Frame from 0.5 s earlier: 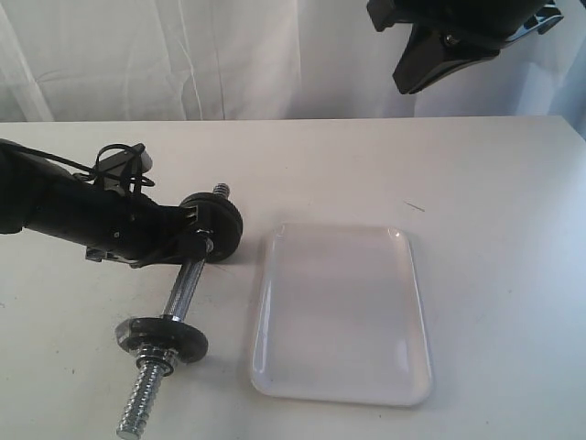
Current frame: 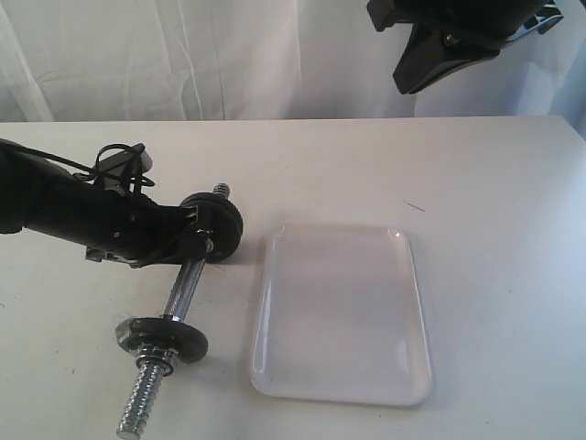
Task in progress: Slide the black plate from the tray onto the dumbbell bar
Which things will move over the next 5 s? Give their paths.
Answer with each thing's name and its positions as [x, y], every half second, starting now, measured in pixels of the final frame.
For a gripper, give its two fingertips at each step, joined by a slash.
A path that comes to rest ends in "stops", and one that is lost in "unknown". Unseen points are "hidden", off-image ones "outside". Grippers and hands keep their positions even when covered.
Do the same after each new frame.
robot's left gripper: [185, 260]/[208, 251] [186, 267]/[215, 254] [186, 266]/[215, 253] [162, 226]/[178, 219] [153, 232]/[156, 232] [150, 222]/[153, 222] [49, 161]/[53, 162] outside stops
robot's right gripper: [399, 88]/[399, 88] [399, 88]/[399, 88] [399, 88]/[399, 88] [400, 88]/[401, 88] [467, 104]/[467, 104] [507, 161]/[507, 161] outside outside outside outside outside

